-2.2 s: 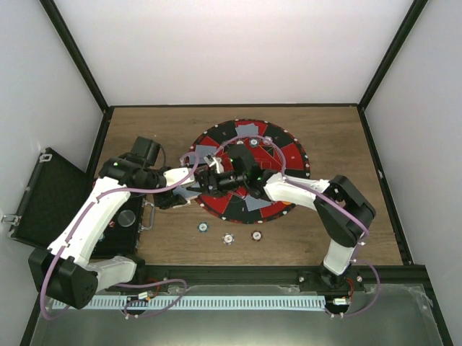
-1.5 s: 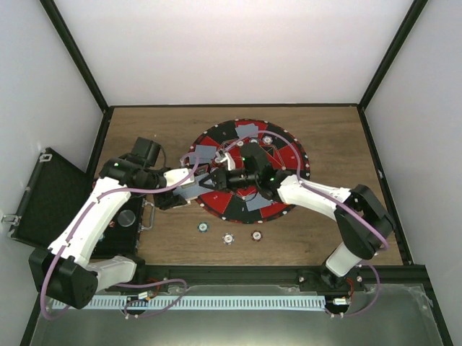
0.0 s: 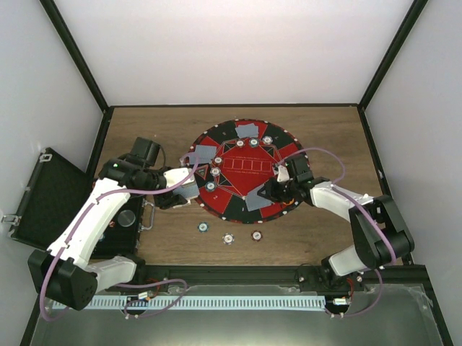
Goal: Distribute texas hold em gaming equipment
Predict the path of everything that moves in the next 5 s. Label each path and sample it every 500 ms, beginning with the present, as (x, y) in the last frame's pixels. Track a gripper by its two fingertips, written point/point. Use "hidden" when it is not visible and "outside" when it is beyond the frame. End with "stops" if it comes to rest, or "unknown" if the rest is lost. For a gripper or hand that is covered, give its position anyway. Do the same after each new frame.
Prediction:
court playing card: (186, 190) (186, 190) (186, 190) (186, 190) (186, 192) (186, 192) (186, 192) (188, 192) (197, 189) (213, 181) (239, 164)
right gripper: (258, 192)/(259, 195) (263, 193)/(267, 198) (247, 181)/(251, 188) (203, 183)/(203, 190) (199, 185)/(200, 191) (201, 181)/(203, 188) (183, 189)/(187, 193) (185, 191)/(188, 193) (196, 186)/(198, 188) (213, 178)/(215, 179) (236, 161)/(238, 163)

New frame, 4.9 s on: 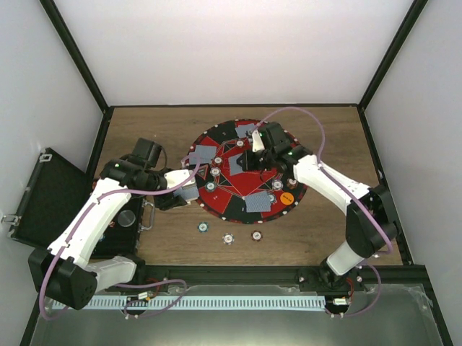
right gripper: (237, 161)/(238, 163) (233, 165)/(235, 168) (231, 171)/(234, 174) (224, 174)/(231, 180) (223, 164)/(231, 175) (221, 158)/(228, 171) (207, 172)/(210, 183) (193, 181)/(196, 189) (188, 183)/(191, 190) (185, 185)/(188, 191) (188, 187)/(191, 190)

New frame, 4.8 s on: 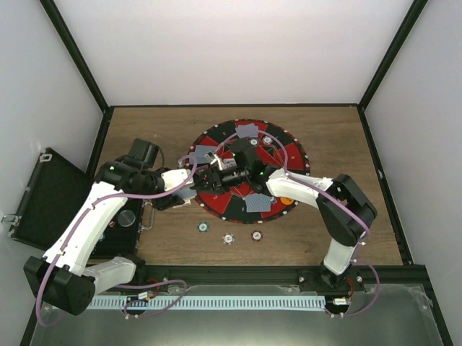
playing card with black pips: (184, 192) (185, 191) (187, 191) (195, 188) (210, 181) hidden hidden hidden hidden (237, 170) (237, 170)
right gripper: (190, 187)/(192, 190) (185, 189)/(188, 191) (184, 190)/(187, 192) (194, 186)/(196, 188) (209, 178)/(211, 180) (238, 161)/(240, 164) (238, 171)/(241, 173) (233, 179)/(238, 182) (231, 171)/(238, 178) (223, 153)/(231, 163) (200, 165)/(207, 174)

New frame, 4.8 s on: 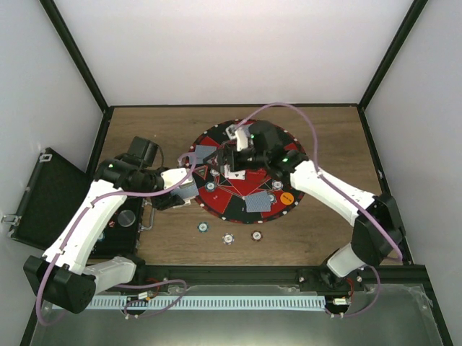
playing card with red pips: (186, 190) (186, 190) (186, 190) (186, 190) (193, 187) (202, 183) (211, 180) (239, 145) hidden hidden hidden
right gripper: (205, 159)/(213, 168) (191, 175)/(196, 185) (181, 187)/(187, 191) (182, 190)/(185, 193) (191, 186)/(194, 188) (202, 182)/(204, 184) (212, 178)/(214, 179) (238, 144)/(240, 147) (240, 165)/(242, 167) (241, 171)/(244, 173) (234, 170)/(243, 179)

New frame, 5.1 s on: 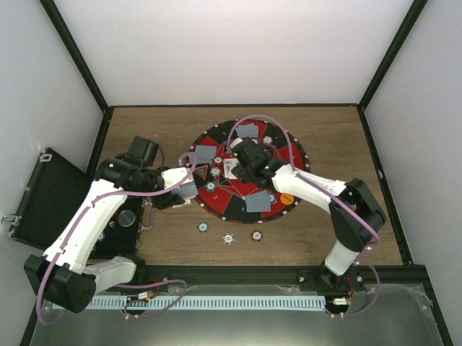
blue-backed playing card: (185, 190) (185, 189) (186, 188) (187, 188) (187, 188) (194, 186) (202, 184) (214, 180) (255, 153) (264, 155) (265, 157)
right gripper: (232, 170)/(243, 181) (208, 172)/(216, 181) (193, 177)/(198, 185) (185, 183)/(189, 189) (184, 186)/(187, 189) (192, 183)/(195, 185) (203, 180)/(205, 181) (220, 174)/(223, 176) (259, 149)/(261, 151) (267, 151)/(270, 153) (265, 144)/(268, 150)

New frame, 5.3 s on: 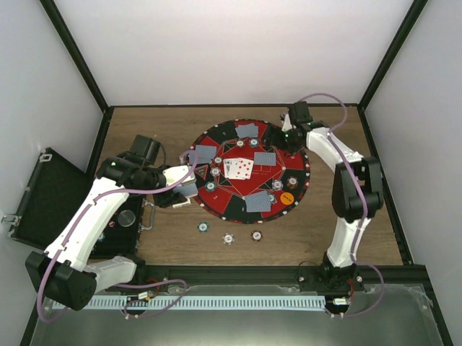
blue-backed card deck: (186, 188) (186, 188) (186, 188) (186, 188) (187, 188) (187, 189) (187, 190) (184, 198) (180, 212) (179, 223) (178, 225)
blue-backed playing card: (186, 188) (186, 188) (186, 188) (187, 188) (190, 187) (193, 186) (205, 182) (236, 169) (266, 158) (265, 162) (263, 162)
left gripper: (180, 182)/(186, 200) (180, 182)/(186, 200) (180, 182)/(186, 200) (180, 182)/(187, 200) (181, 182)/(187, 200) (181, 182)/(187, 200) (181, 183)/(187, 200) (180, 191)/(184, 208) (178, 205)/(181, 222) (178, 216)/(180, 231) (178, 217)/(180, 232)
right gripper: (263, 138)/(266, 147) (213, 165)/(217, 174) (192, 176)/(196, 185) (183, 185)/(188, 190) (186, 186)/(190, 190) (193, 184)/(195, 187) (205, 177)/(207, 179) (237, 165)/(240, 167) (268, 155)/(270, 157) (266, 159)/(268, 161) (263, 159)/(266, 161)

